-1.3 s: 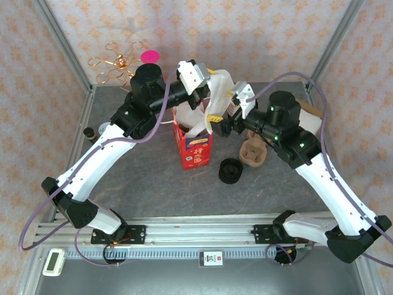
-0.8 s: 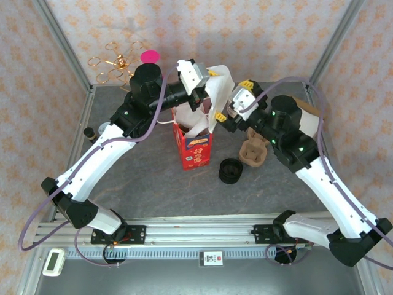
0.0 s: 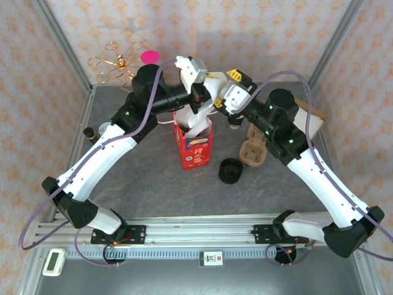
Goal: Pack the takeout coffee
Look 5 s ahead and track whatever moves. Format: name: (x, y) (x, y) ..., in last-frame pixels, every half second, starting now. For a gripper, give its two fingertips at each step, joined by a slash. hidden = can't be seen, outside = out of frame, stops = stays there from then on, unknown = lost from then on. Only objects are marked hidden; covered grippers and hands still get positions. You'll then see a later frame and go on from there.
white paper napkin: (211, 97) (211, 94) (213, 86) (192, 90) (185, 95) (183, 96) (182, 98) (183, 101) (184, 103) (185, 111) (187, 114)
robot's left gripper: (220, 81)/(220, 81) (218, 79)/(218, 79) (188, 66)/(204, 78) (140, 91)/(160, 90) (147, 113)/(163, 109) (149, 111)/(164, 107) (149, 111)/(163, 107) (147, 110)/(161, 106) (148, 110)/(161, 106) (152, 113)/(162, 109) (152, 112)/(166, 108)
robot's right gripper: (214, 93)/(227, 74) (219, 87)/(221, 84) (224, 81)/(224, 81) (204, 90)/(204, 90) (192, 95)/(192, 95) (190, 106)/(200, 105) (187, 79)/(206, 78) (182, 82)/(195, 81) (191, 86)/(191, 86) (194, 101)/(194, 101) (196, 106)/(197, 106)

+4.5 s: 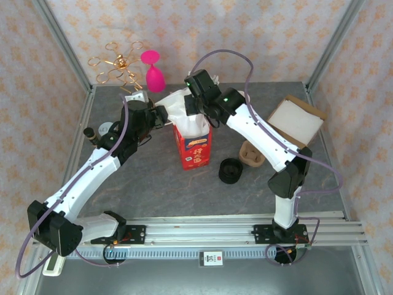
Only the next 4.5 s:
white paper napkin: (185, 111) (187, 114) (187, 114) (187, 114) (191, 118) (190, 115) (190, 114) stops
robot's left gripper: (152, 112)/(162, 109) (152, 112)/(166, 108) (148, 107)/(162, 103) (136, 106)/(151, 101) (133, 107)/(148, 102) (133, 110)/(149, 104) (133, 110)/(148, 104) (121, 112)/(139, 104) (105, 148)/(126, 138) (110, 143)/(132, 137)
robot's right gripper: (193, 101)/(193, 101) (196, 106)/(197, 106) (190, 102)/(203, 98) (180, 100)/(188, 99) (190, 115)/(192, 114) (183, 106)/(193, 104) (187, 104)/(187, 104) (191, 89)/(202, 89) (286, 131)/(305, 143) (271, 138)/(291, 146)

